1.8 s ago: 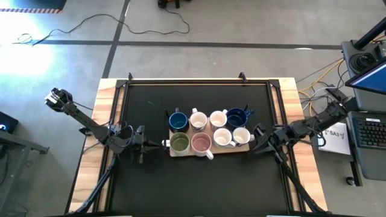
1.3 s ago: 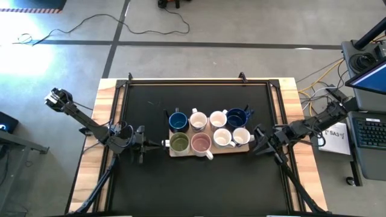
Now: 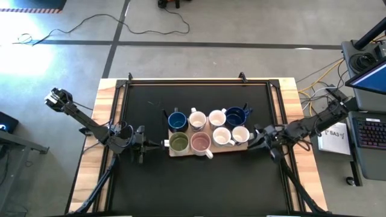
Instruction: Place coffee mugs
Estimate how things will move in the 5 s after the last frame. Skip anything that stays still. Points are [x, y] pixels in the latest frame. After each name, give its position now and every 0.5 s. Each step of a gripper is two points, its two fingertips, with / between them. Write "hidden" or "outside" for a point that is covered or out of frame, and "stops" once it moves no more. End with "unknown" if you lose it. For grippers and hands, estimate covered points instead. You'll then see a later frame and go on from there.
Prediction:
left gripper: [162, 145]/[162, 146] [162, 147]/[162, 148] [162, 148]/[162, 150] [162, 148]/[162, 150] [162, 148]/[162, 150] [161, 150]/[160, 153] [161, 153]/[159, 158] [163, 152]/[161, 158] [164, 151]/[161, 157] [164, 150]/[161, 156] [160, 146]/[157, 153]
right gripper: [247, 148]/[247, 149] [248, 143]/[248, 145] [248, 136]/[249, 138] [247, 138]/[248, 141] [246, 149]/[248, 153] stops

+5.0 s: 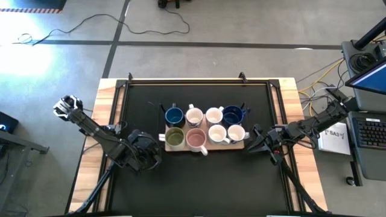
left gripper: [160, 146]/[157, 153] [157, 145]/[154, 152] [152, 145]/[149, 152] [150, 147]/[147, 153] [153, 151]/[151, 156] [154, 149]/[153, 154] [150, 143]/[149, 149] [147, 139]/[146, 146] [149, 121]/[150, 128] [150, 117]/[152, 123] [151, 117]/[152, 124]

